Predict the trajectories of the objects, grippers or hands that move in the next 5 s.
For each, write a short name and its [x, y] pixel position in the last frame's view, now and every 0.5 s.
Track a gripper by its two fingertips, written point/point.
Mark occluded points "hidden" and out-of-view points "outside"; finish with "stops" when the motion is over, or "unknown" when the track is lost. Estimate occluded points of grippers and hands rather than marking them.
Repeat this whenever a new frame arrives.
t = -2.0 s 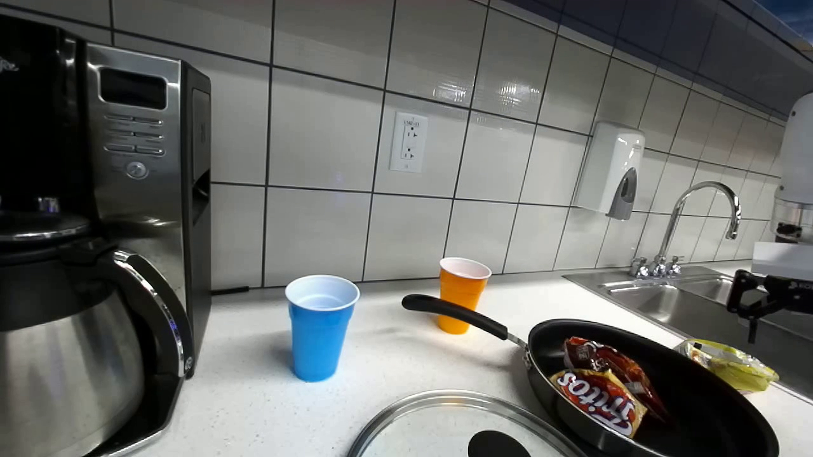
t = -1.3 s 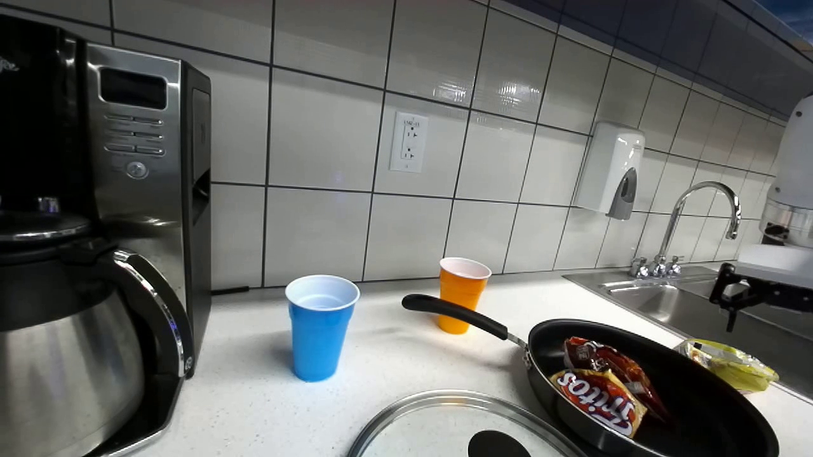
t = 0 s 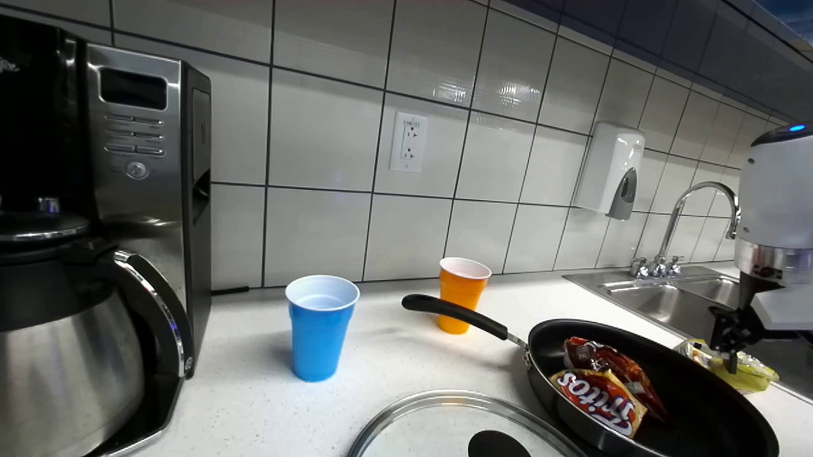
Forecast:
gripper: [810, 371]/[733, 370] [783, 359]/[719, 370] [780, 364]/[723, 382] [774, 358]/[722, 380] [778, 355]/[726, 377] [785, 355]/[732, 377] [796, 363]/[742, 386] [799, 362]/[747, 383] [783, 373]/[762, 382] [774, 379]/[774, 379] [759, 350]/[759, 350]

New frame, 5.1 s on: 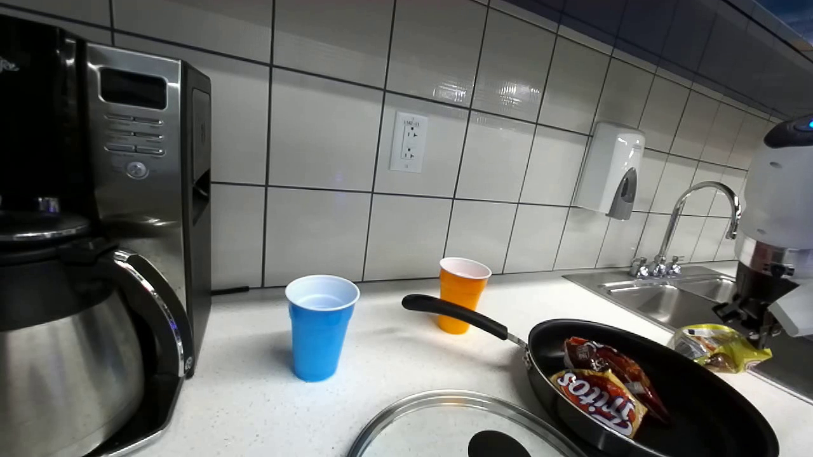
yellow chip bag: [720, 348] [714, 314] [692, 300] [662, 306] [662, 325] [663, 344] [662, 360] stops
gripper: [758, 344]/[757, 344] [751, 307]/[750, 307] [732, 291]/[731, 291] [697, 297]/[697, 297] [688, 336]/[687, 336] [699, 362]/[698, 362] [723, 366]/[705, 363] [734, 338]/[672, 328] [728, 319]/[653, 309] [716, 334]/[644, 326] [716, 349]/[647, 346]

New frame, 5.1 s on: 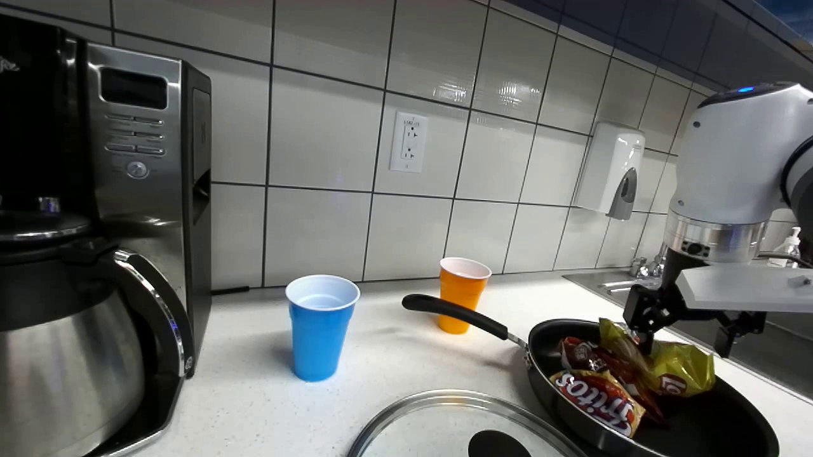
gripper: [716, 353]/[647, 350] [701, 337]/[634, 335] [685, 314]/[620, 312] [665, 303]/[598, 295] [638, 325]/[570, 313] [607, 344]/[539, 330] [589, 359]/[532, 356] [587, 358]/[530, 356] [574, 363]/[519, 368] [549, 383]/[495, 398] [522, 413]/[469, 442]

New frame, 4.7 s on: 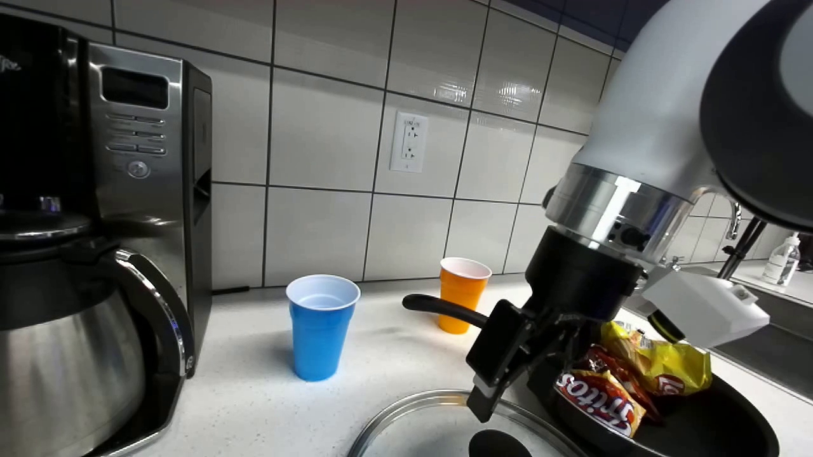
glass lid with black knob: [478, 456] [478, 456] [478, 456] [478, 456] [478, 456] [467, 456] [455, 456] [443, 447] [459, 435] [488, 420] [517, 406]
gripper: [533, 392]/[479, 412] [522, 429]/outside [521, 440]/outside [510, 440]/outside [506, 444]/outside [501, 443]/outside [481, 416]/[449, 446] [470, 394]/[437, 420] [465, 372]/[431, 395] [487, 365]/[453, 384] [527, 339]/[497, 352]

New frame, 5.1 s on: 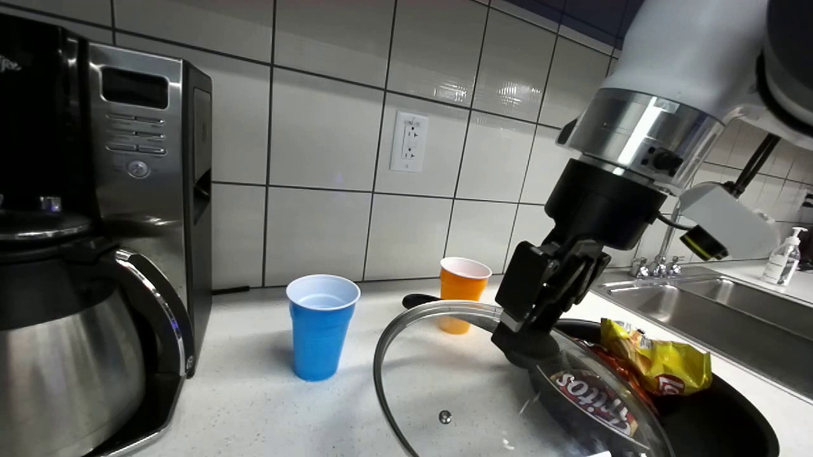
glass lid with black knob: [521, 404] [570, 381] [619, 359] [656, 349] [668, 365] [680, 380] [688, 390] [686, 388] [678, 382] [667, 384] [664, 385]
gripper: [532, 335]/[502, 347] [579, 313]/[550, 318] [638, 298]/[609, 298] [666, 289]/[635, 283] [682, 297]/[649, 288] [689, 328]/[655, 320] [694, 340]/[659, 332] [690, 337]/[656, 329] [683, 332]/[649, 324] [671, 335]/[637, 327] [669, 338]/[636, 331]

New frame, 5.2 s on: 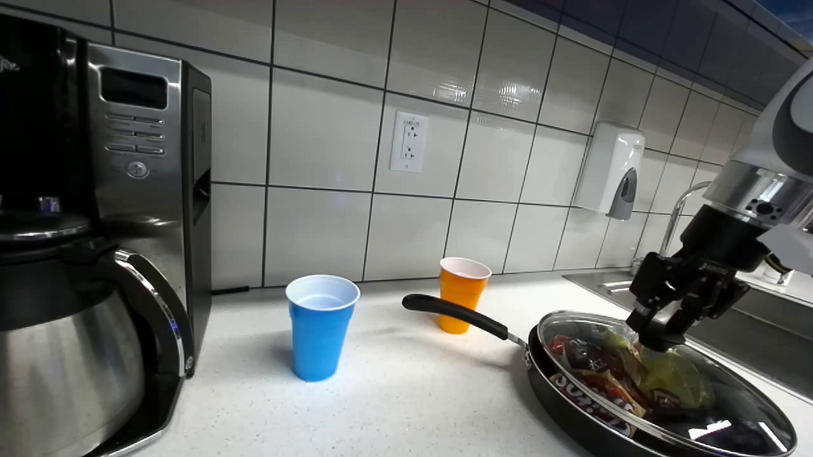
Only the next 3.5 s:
gripper: [668, 335]/[635, 329] [663, 336]/[631, 331] [667, 340]/[625, 334] [669, 332]/[622, 326] [675, 324]/[627, 321] [673, 299]/[627, 295] [683, 314]/[644, 303] [728, 340]/[694, 331]

